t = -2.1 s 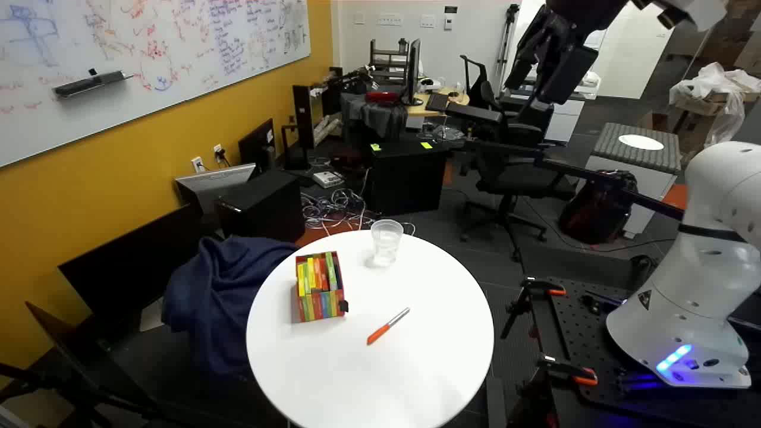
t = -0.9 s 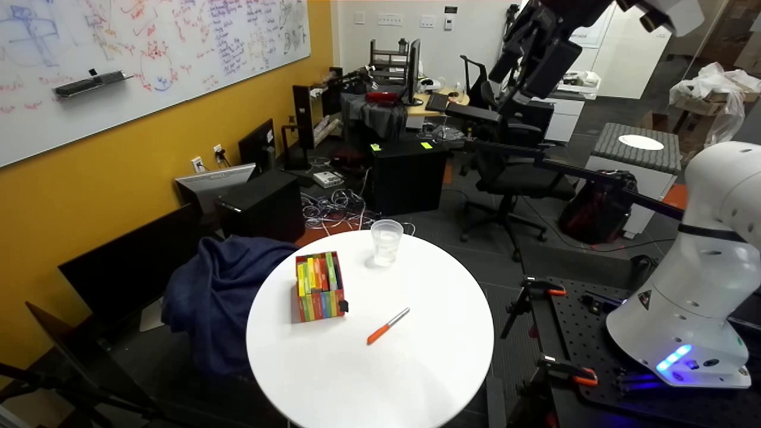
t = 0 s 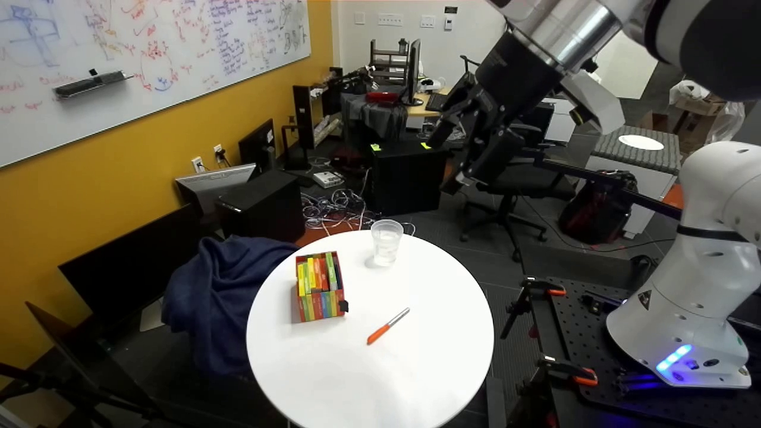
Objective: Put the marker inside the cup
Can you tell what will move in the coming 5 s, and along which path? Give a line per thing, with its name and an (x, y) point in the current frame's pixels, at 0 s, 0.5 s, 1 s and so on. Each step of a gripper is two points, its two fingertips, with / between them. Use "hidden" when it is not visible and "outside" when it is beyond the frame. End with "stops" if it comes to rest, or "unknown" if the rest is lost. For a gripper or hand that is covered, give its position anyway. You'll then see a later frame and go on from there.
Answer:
gripper: (429, 146)/(443, 188) (421, 188)/(438, 229) (418, 215)/(440, 254) (418, 218)/(440, 257) (418, 230)/(443, 266) (413, 244)/(443, 273) (389, 255)/(419, 281) (377, 277)/(406, 300) (377, 289)/(404, 311) (377, 291)/(404, 312) (378, 296)/(406, 316)

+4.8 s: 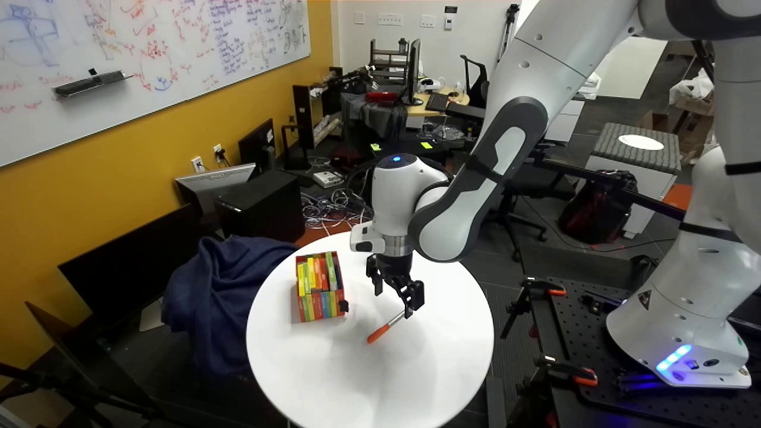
orange marker: (389, 326) (389, 326) (389, 326) (389, 326) (389, 326) (385, 322) (382, 319) (382, 317) (383, 307) (386, 291) (393, 266)
gripper: (379, 294)/(406, 314) (376, 299)/(402, 320) (371, 306)/(397, 326) (366, 309)/(392, 329) (365, 316)/(390, 336) (366, 323)/(379, 333) (368, 327)/(373, 331) (368, 324)/(372, 328) (366, 312)/(370, 317) (368, 292)/(371, 297) (377, 267)/(379, 272)

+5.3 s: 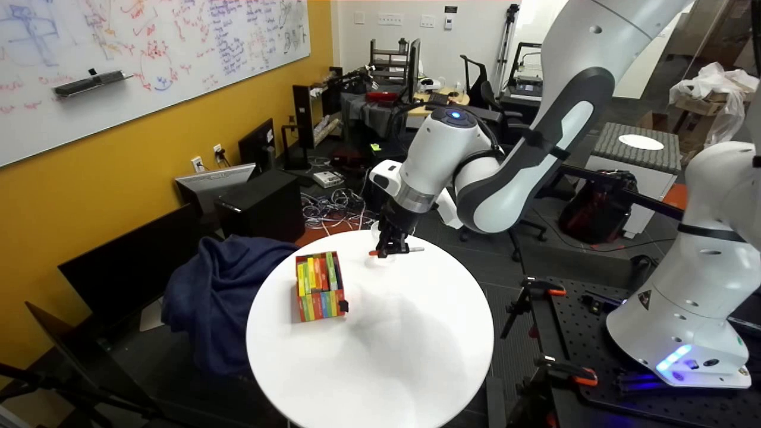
orange marker: (396, 251) (405, 224) (415, 200) (418, 182) (393, 181) (369, 180) (366, 194) (369, 207) (363, 207) (367, 205) (369, 200)
gripper: (379, 251)/(380, 256) (388, 222)/(390, 228) (403, 196)/(405, 201) (404, 178)/(405, 183) (386, 161)/(385, 166) (353, 168)/(352, 173) (351, 190)/(351, 195) (360, 202)/(359, 207) (351, 201)/(350, 206) (357, 200)/(356, 204) (358, 192)/(357, 197)

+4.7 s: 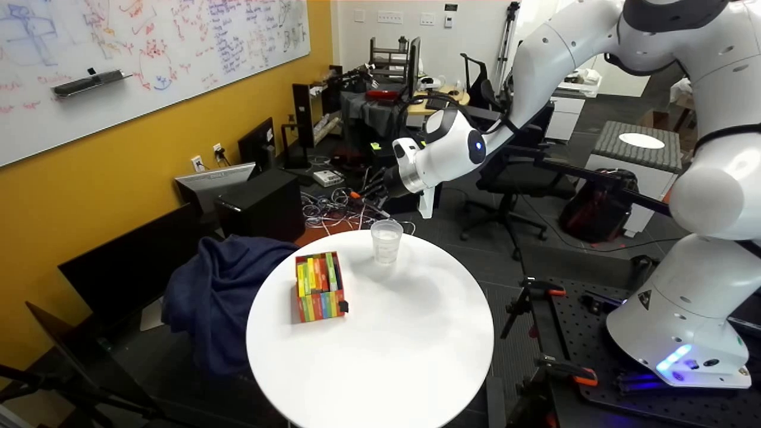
orange marker: (370, 204) (369, 201) (372, 213) (378, 227) (383, 243) stops
gripper: (359, 198)/(358, 203) (359, 193)/(358, 198) (362, 206)/(362, 211) (362, 210)/(362, 217) (364, 204)/(365, 226) (368, 202)/(368, 229) (375, 198)/(375, 225) (379, 189)/(377, 218) (377, 185)/(376, 216) (376, 181)/(376, 215) (377, 176)/(378, 211)

